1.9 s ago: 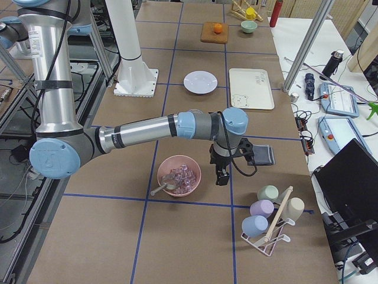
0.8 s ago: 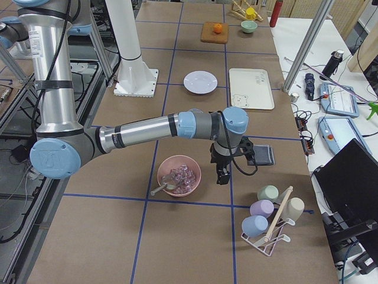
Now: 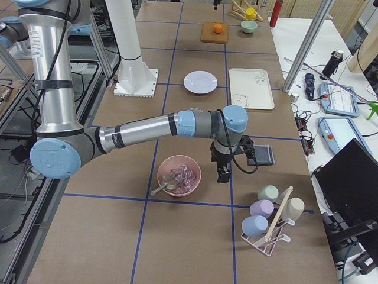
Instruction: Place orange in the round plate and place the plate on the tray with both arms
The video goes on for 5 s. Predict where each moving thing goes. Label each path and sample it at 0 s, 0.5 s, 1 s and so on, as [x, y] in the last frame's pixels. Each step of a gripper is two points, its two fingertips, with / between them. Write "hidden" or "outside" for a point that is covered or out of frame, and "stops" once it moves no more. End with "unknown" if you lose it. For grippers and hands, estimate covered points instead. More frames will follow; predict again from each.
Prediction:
orange: [218, 28] [218, 28] [218, 28] [218, 28] [218, 29] [219, 29] [220, 30] [214, 48] [209, 66] [205, 72] [200, 79]
robot's left gripper: [218, 5]/[215, 11] [220, 18]/[217, 23] [220, 23]/[216, 28] [221, 25]/[218, 30] [220, 27]/[217, 32] [220, 28]/[217, 33] [222, 31]/[220, 34] [217, 49]/[217, 53] [209, 68]/[210, 73] [203, 76]/[202, 82] [200, 80]/[200, 86]

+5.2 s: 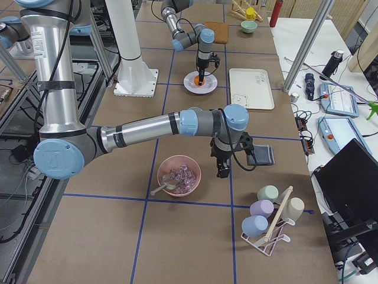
white round plate: [200, 82] [200, 82] [200, 82] [200, 82] [200, 82] [200, 82] [200, 82] [200, 82] [201, 81] [203, 78] [204, 76]
robot's left gripper: [200, 80]/[200, 86] [201, 79]/[200, 86] [205, 72]/[205, 79] [212, 53]/[212, 58] [216, 42]/[216, 46] [218, 37]/[219, 42] stops
robot's right gripper: [213, 157]/[219, 176] [214, 155]/[220, 174] [215, 140]/[219, 158] [215, 117]/[215, 134] [213, 97]/[214, 112] [207, 87]/[208, 101] [203, 85]/[201, 99] [198, 84]/[196, 97] [196, 83]/[194, 93] [195, 86]/[195, 88] [197, 81]/[197, 82]

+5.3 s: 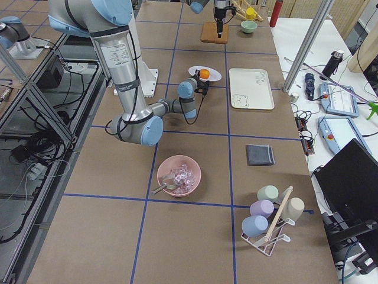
orange: [204, 74] [219, 73] [231, 74] [240, 79] [247, 83] [250, 85] stops
white round plate: [205, 74] [217, 74] [228, 75] [236, 79] [243, 82] [246, 85] stops
robot's left gripper: [218, 34]/[219, 39] [219, 33]/[220, 37] [219, 31]/[221, 35] [220, 30]/[221, 35] [220, 30]/[221, 34] [220, 30]/[221, 34] [220, 30]/[222, 34] [220, 30]/[222, 34] [220, 30]/[222, 35] [221, 29]/[222, 34] [224, 24]/[225, 29]
robot's right gripper: [199, 77]/[199, 78] [208, 75]/[208, 76] [219, 78]/[218, 78] [227, 80]/[226, 81] [232, 82]/[231, 82] [234, 83]/[234, 84] [235, 84]/[235, 85] [237, 84]/[235, 86] [233, 75]/[225, 85] [223, 74]/[216, 86] [232, 82]/[228, 96]

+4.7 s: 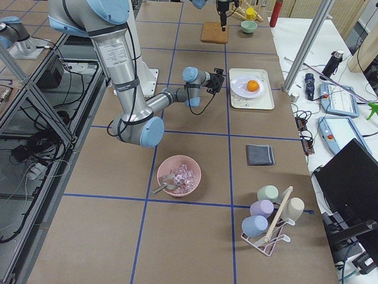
robot's left gripper: [222, 28]/[223, 32] [225, 20]/[225, 24] [225, 10]/[223, 15] [223, 0]/[220, 6] outside/[216, 3] outside/[215, 3] stops
robot's right gripper: [225, 77]/[220, 90] [239, 88]/[237, 103] [244, 109]/[247, 125] [243, 139]/[250, 155] [234, 158]/[243, 176] [227, 161]/[235, 180] [224, 161]/[232, 179] [224, 158]/[231, 177] [224, 155]/[230, 174] stops

